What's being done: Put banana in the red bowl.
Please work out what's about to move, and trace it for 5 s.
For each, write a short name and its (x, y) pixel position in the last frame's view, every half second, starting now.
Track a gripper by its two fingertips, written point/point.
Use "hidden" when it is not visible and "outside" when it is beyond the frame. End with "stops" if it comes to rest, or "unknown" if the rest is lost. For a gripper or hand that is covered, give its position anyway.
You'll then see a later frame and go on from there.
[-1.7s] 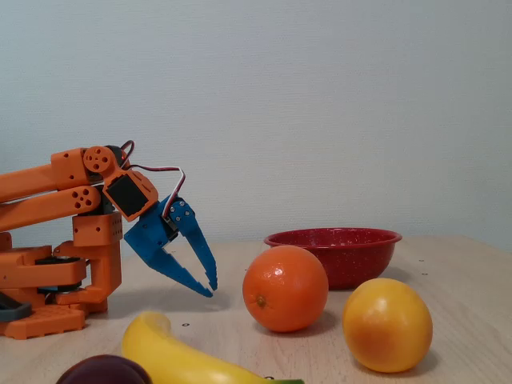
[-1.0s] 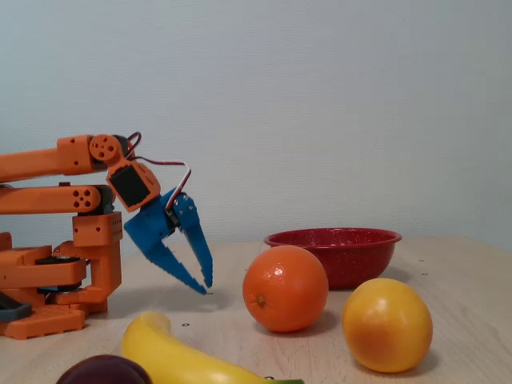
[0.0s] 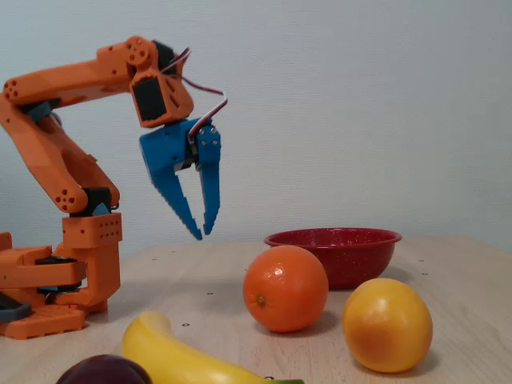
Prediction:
yellow banana: (194, 366) (194, 366) (194, 366) (194, 366) (194, 366) (194, 366) (196, 365) (200, 358) (216, 326) (232, 293) (274, 232)
gripper: (205, 238)/(205, 238) (176, 253)/(180, 252) (118, 269)/(199, 258) (72, 328)/(161, 312) (88, 367)/(175, 347) outside/(188, 367) outside/(188, 382) outside (130, 377)/(179, 367) (159, 318)/(207, 312) (221, 253)/(264, 245)

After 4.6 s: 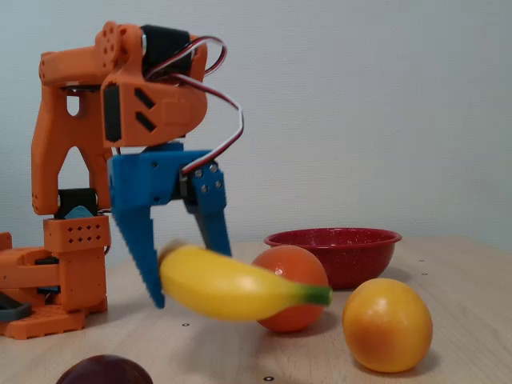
yellow banana: (235, 286) (284, 219) (320, 165) (311, 165) (301, 165) (308, 178) (319, 195) (331, 212) (315, 234) stops
gripper: (165, 309)/(213, 302) (242, 240)/(282, 231) (285, 195)/(312, 186) (286, 182)/(306, 173) (280, 191)/(296, 183) (285, 208)/(298, 199) (303, 236)/(315, 226) (324, 232)/(332, 221) (325, 242)/(339, 224) (332, 232)/(332, 232) (332, 188)/(332, 188)

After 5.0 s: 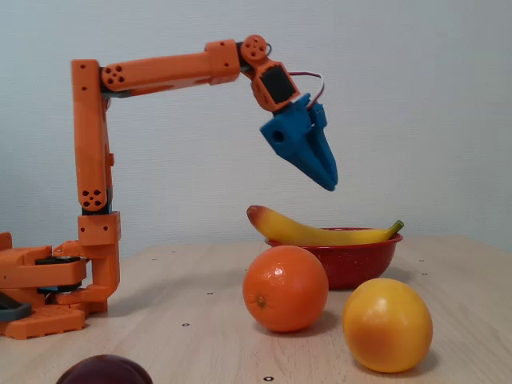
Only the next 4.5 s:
gripper: (332, 188)/(332, 188) (291, 162)/(291, 162) (233, 187)/(233, 187) (211, 245)/(211, 245) (197, 305)/(197, 305) (197, 308)/(197, 308) (192, 313)/(192, 313) stops

